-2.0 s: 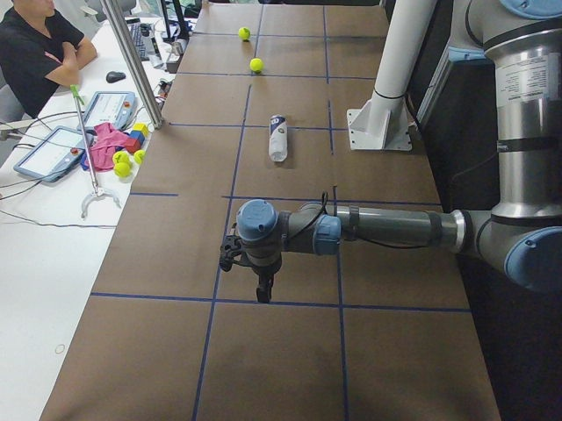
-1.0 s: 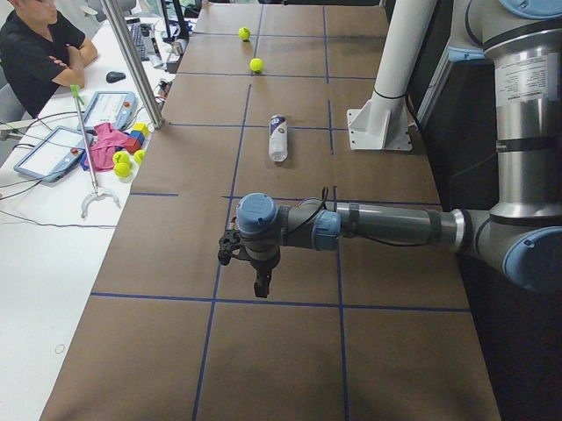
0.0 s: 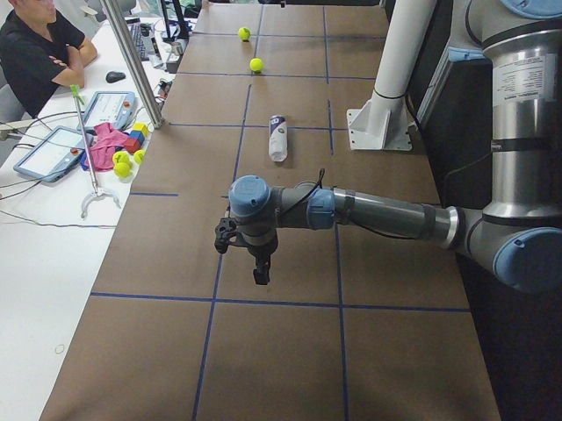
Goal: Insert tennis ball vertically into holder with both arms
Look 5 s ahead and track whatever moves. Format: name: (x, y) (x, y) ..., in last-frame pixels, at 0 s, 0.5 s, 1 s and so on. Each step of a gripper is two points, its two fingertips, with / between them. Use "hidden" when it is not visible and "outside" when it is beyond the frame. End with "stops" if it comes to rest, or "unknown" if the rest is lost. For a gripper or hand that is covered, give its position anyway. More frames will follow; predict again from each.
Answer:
robot's left gripper: (266, 280)/(271, 251) (265, 279)/(270, 249) (257, 256)/(266, 228) (248, 205)/(265, 184) (246, 149)/(267, 137) (266, 128)/(286, 121) (275, 118)/(295, 115) (269, 115)/(289, 114) (268, 115)/(287, 116) (271, 117)/(290, 120) (269, 119)/(288, 122)

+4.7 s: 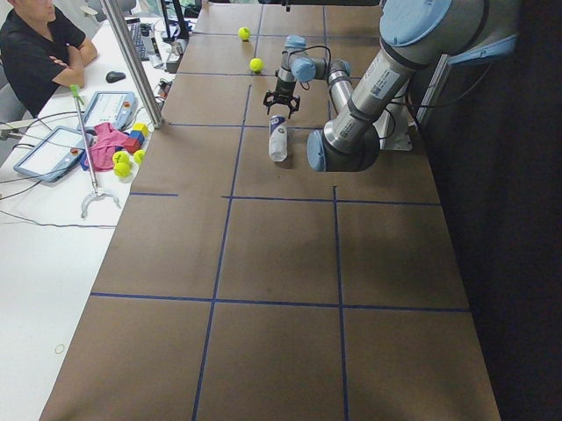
clear tennis ball can: (278, 139) (278, 139) (278, 139) (278, 139) (278, 139) (278, 139) (278, 139) (278, 139) (278, 121) (278, 102) (280, 96)
robot's left gripper: (269, 116)/(288, 120) (270, 120)/(289, 124) (270, 121)/(288, 125) (267, 124)/(286, 128) (267, 126)/(286, 131) (268, 127)/(286, 131) (268, 128)/(286, 133) (269, 129)/(284, 133) (269, 109)/(283, 113) (268, 85)/(283, 89) (274, 72)/(289, 71)

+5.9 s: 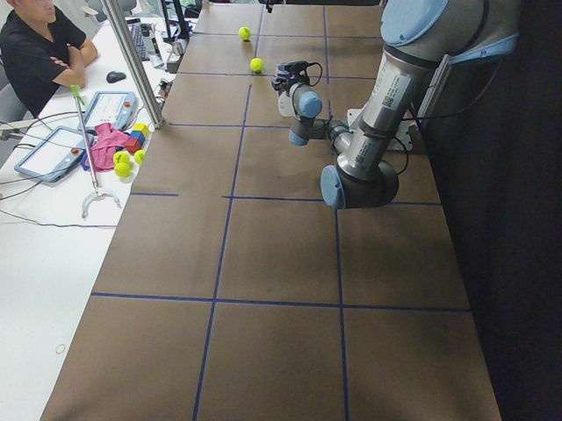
clear tennis ball can: (286, 90) (284, 98) (282, 103) stops
robot's left gripper: (276, 78)/(292, 75) (273, 87)/(289, 84) (273, 90)/(289, 88) stops
robot's right gripper: (270, 15)/(268, 11) (265, 24)/(264, 19) (261, 31)/(260, 27) (259, 35)/(259, 30) (258, 38)/(258, 33) (258, 44)/(258, 38) (257, 58)/(257, 51) (256, 67)/(255, 59) (258, 74)/(257, 65) (254, 70)/(253, 64) (254, 60)/(254, 56)

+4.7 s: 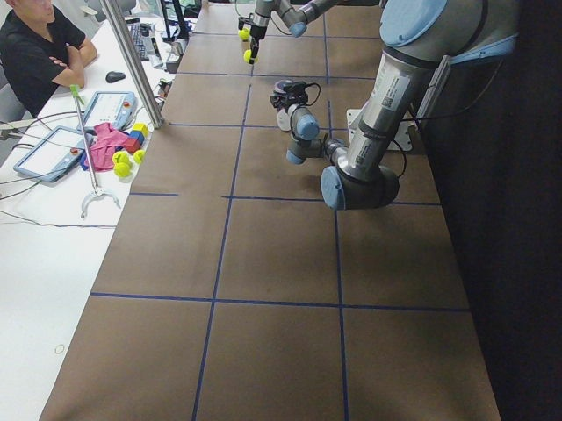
yellow tennis ball: (250, 56) (260, 56) (268, 58) (275, 65) (281, 73) (284, 85) (285, 102) (286, 119) stops
robot's right gripper: (252, 65)/(251, 60) (258, 57)/(260, 56) (267, 66)/(270, 65) (277, 79)/(279, 76) (282, 83)/(283, 80) (281, 82)/(285, 79) (274, 73)/(278, 70) (263, 61)/(267, 56) (257, 55)/(260, 47) (249, 48)/(250, 38) (244, 40)/(244, 30)

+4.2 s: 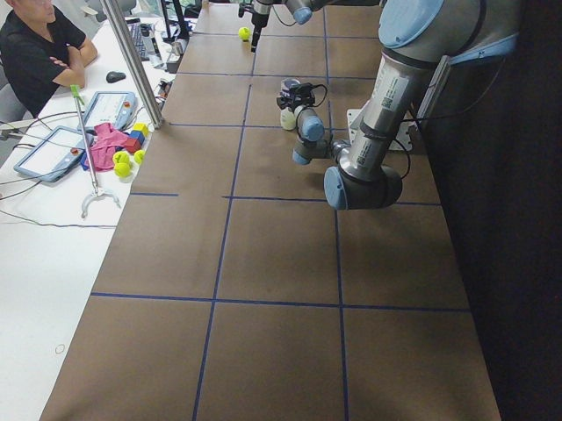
yellow tennis ball: (244, 33) (244, 33) (244, 33) (244, 33) (244, 33) (244, 33) (243, 33) (240, 33) (250, 40) (261, 48) (272, 56)
robot's right gripper: (253, 53)/(256, 43) (246, 45)/(247, 34) (245, 37)/(245, 26) (249, 37)/(248, 26) (248, 38)/(246, 28) (246, 39)/(244, 28) (247, 41)/(245, 30) (244, 40)/(243, 32) (239, 39)/(239, 33) (259, 48)/(261, 44) (272, 63)/(275, 60)

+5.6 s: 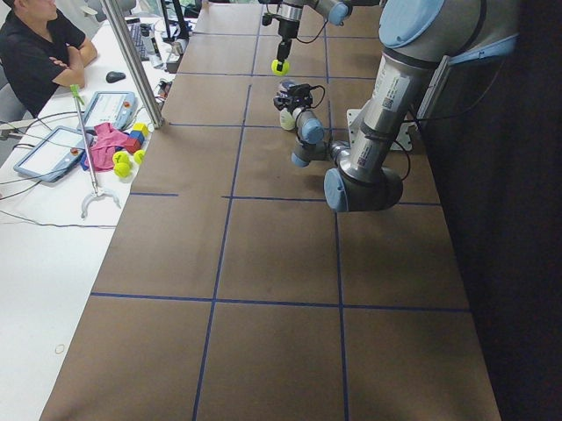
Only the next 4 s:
yellow tennis ball: (280, 68) (283, 83) (286, 99) (288, 111) stops
robot's left gripper: (278, 95)/(298, 91) (279, 95)/(298, 91) (279, 95)/(299, 91) (280, 94)/(300, 89) (281, 97)/(301, 92) (265, 108)/(285, 102) (239, 129)/(259, 121) (205, 174)/(223, 163) (192, 238)/(207, 222)
robot's right gripper: (279, 72)/(282, 69) (284, 77)/(287, 73) (286, 80)/(291, 76) (284, 77)/(290, 73) (265, 53)/(272, 50) (256, 38)/(260, 31) (251, 25)/(253, 16) (260, 16)/(261, 7) (273, 13)/(272, 5)

